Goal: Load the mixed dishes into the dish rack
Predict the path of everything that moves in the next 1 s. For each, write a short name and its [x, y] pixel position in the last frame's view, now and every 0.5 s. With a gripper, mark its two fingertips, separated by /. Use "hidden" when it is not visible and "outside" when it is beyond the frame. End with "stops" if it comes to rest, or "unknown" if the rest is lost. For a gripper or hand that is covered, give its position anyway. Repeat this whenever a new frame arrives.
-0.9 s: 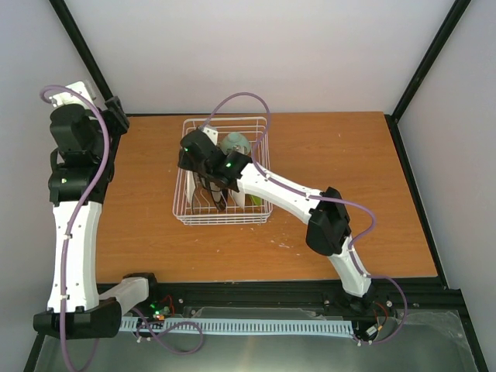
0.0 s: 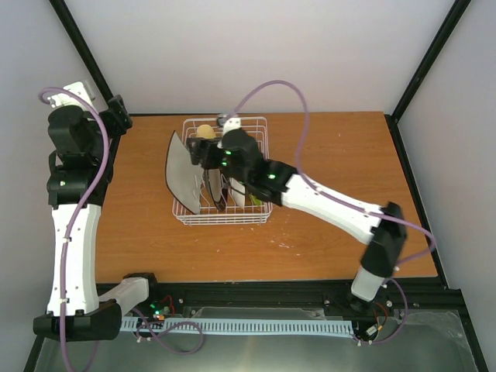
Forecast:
robot's left gripper: [90, 108]/[119, 97] [113, 112]/[144, 102] [143, 116]/[167, 108]
robot's right gripper: [189, 140]/[214, 139] [277, 157]/[310, 148] [311, 172]/[345, 168]

